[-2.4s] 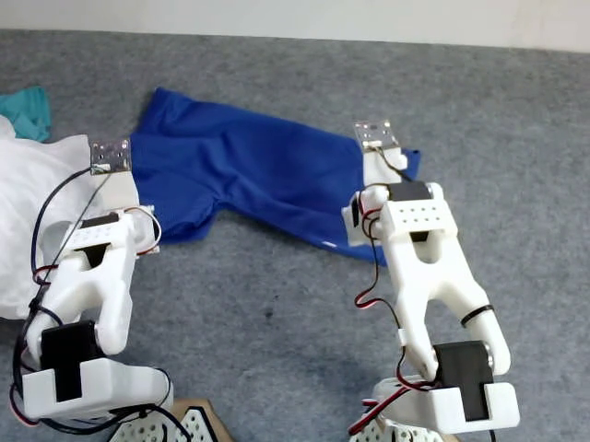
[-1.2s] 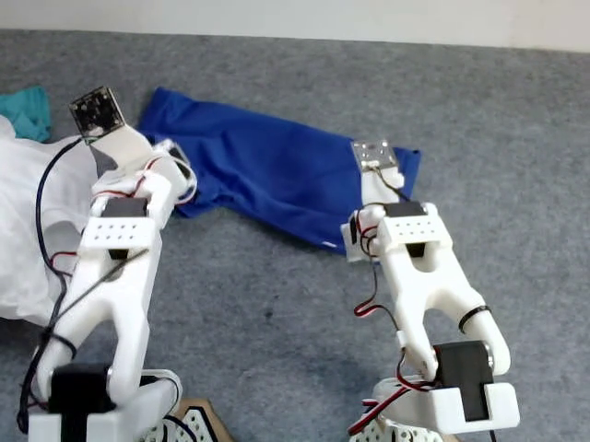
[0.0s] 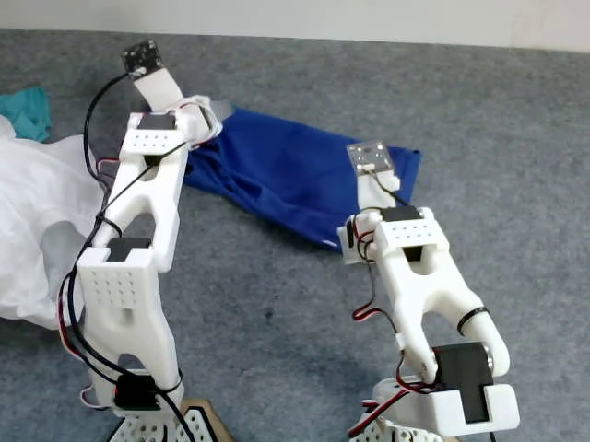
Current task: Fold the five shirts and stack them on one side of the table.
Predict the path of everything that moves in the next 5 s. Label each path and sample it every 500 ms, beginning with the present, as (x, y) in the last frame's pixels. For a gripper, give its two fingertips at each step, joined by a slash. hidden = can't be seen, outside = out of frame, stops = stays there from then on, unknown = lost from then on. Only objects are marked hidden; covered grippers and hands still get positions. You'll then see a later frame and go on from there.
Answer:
left gripper: (186, 139)/(230, 110) (164, 144)/(209, 122) (142, 149)/(187, 134) (120, 155)/(166, 146) (115, 166)/(146, 164) (119, 173)/(138, 176) (152, 165)/(171, 165) (159, 159)/(171, 157) (166, 146)/(175, 143) (171, 147)/(179, 145) (176, 149)/(184, 147)
right gripper: (374, 246)/(367, 248) (331, 233)/(323, 236) (287, 221)/(278, 224) (243, 208)/(234, 213) (226, 198)/(218, 203) (218, 188)/(210, 192) (243, 175)/(236, 178) (258, 166)/(251, 168) (260, 166)/(253, 168) (294, 171)/(286, 173) (328, 176)/(318, 178)

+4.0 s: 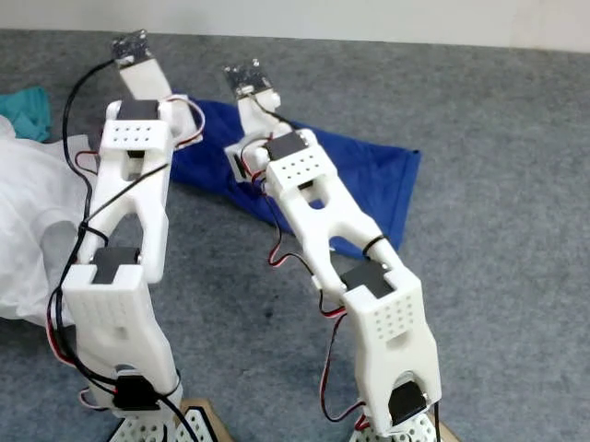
left gripper: (166, 146)/(175, 143) (171, 147)/(179, 145) (176, 149)/(184, 147) (176, 150)/(184, 148) (159, 147)/(166, 145) (157, 147)/(165, 145) (156, 147)/(163, 145) (145, 145)/(153, 142) (122, 141)/(129, 137) (98, 136)/(105, 132) (99, 138)/(107, 134)
right gripper: (260, 166)/(253, 168) (294, 171)/(286, 173) (328, 176)/(318, 178) (364, 184)/(351, 185) (406, 202)/(384, 201) (405, 200)/(389, 199) (404, 197)/(394, 197) (402, 192)/(395, 192) (398, 182)/(391, 182) (395, 171)/(387, 171) (399, 179)/(392, 179)

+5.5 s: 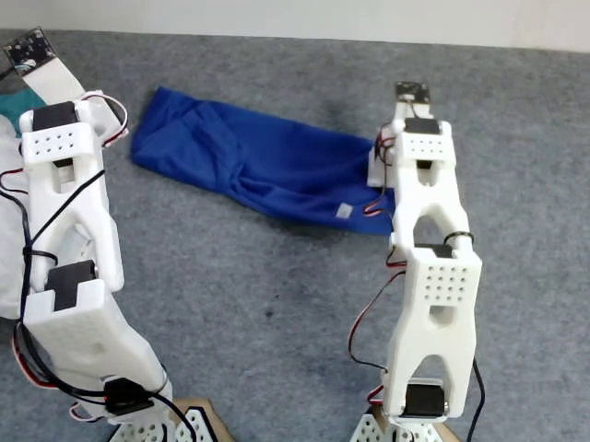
blue shirt: (277, 163) (272, 160) (254, 157) (233, 151) (216, 146) stops
left gripper: (103, 143)/(111, 138) (103, 145)/(110, 140) (90, 149)/(98, 144) (72, 157)/(80, 151) (69, 161)/(76, 156) (68, 162)/(76, 157) (68, 162)/(76, 157) (133, 156)/(141, 153) (215, 149)/(223, 148) (247, 151)/(255, 152) (227, 157)/(235, 158)
right gripper: (398, 183)/(391, 183) (389, 165)/(382, 165) (344, 133)/(337, 134) (280, 126)/(273, 129) (220, 137)/(213, 142) (195, 161)/(188, 167) (235, 113)/(198, 113) (303, 105)/(267, 106) (375, 111)/(350, 117) (397, 137)/(377, 147) (389, 169)/(368, 180)

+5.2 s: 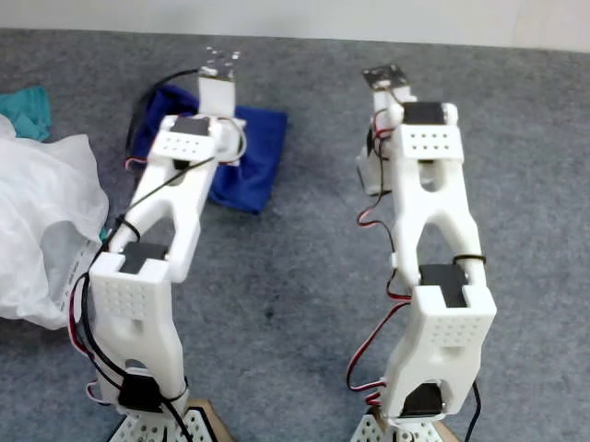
blue shirt: (212, 148) (207, 149) (204, 150) (204, 151) (204, 151) (204, 151) (204, 151) (215, 152) (264, 155) (313, 159) (445, 177)
left gripper: (214, 158)/(222, 158) (166, 160)/(174, 159) (129, 155)/(137, 155) (117, 134)/(127, 133) (166, 142)/(174, 141) (173, 149)/(181, 147) (173, 149)/(181, 147) (172, 147)/(180, 145) (167, 136)/(175, 134) (162, 126)/(171, 123) (175, 132)/(184, 129)
right gripper: (387, 180)/(364, 191) (381, 181)/(358, 192) (374, 178)/(351, 187) (359, 171)/(338, 179) (336, 149)/(305, 157) (303, 157)/(271, 154) (284, 157)/(257, 152) (286, 163)/(278, 162) (335, 161)/(327, 160) (383, 159)/(376, 157) (519, 186)/(513, 182)

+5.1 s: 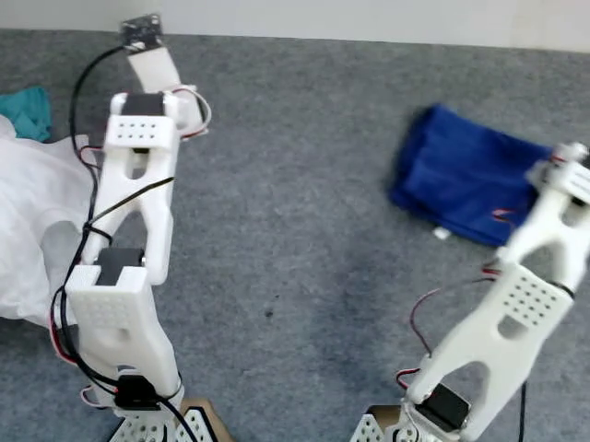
blue shirt: (476, 181) (559, 246) (575, 291) (581, 324) stops
left gripper: (179, 134)/(187, 132) (218, 164)/(225, 163) (219, 166)/(227, 165) (219, 166)/(227, 165) (219, 166)/(227, 165) (216, 158)/(224, 157) (182, 156)/(190, 155) (106, 182)/(115, 180) (63, 260)/(81, 243) (32, 299)/(58, 271) (41, 298)/(72, 269)
right gripper: (550, 193)/(545, 188) outside outside outside outside outside outside (485, 240)/(470, 235) (437, 227)/(424, 225) (407, 238)/(396, 238) (407, 239)/(395, 239)

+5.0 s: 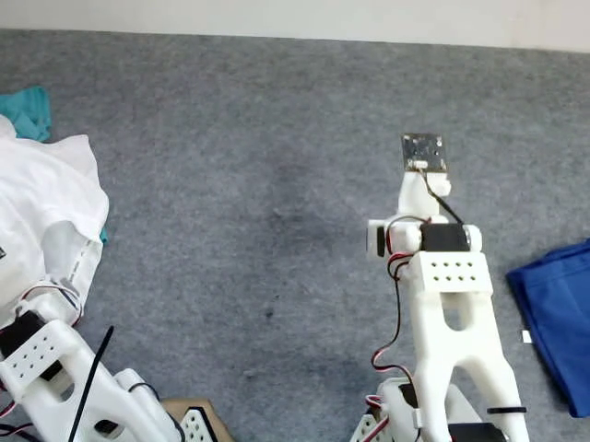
white shirt: (35, 224) (35, 224) (35, 224) (41, 212) (100, 201) (171, 191) (177, 194) stops
left gripper: (41, 298)/(72, 269) (39, 307)/(62, 285) (43, 301)/(53, 292) (75, 275)/(82, 270) (171, 268)/(202, 266) (281, 267)/(343, 267) (214, 232)/(308, 215) (141, 186)/(203, 158) (139, 173)/(171, 158) (147, 161)/(162, 156) (151, 154)/(159, 152)
right gripper: (407, 239)/(395, 239) (399, 239)/(388, 240) (399, 239)/(388, 240) (398, 246)/(387, 247) (397, 250)/(386, 250) (397, 252)/(386, 252) (384, 243)/(372, 245) (329, 223)/(310, 229) (281, 208)/(253, 217) (269, 207)/(244, 217) (281, 200)/(267, 206)

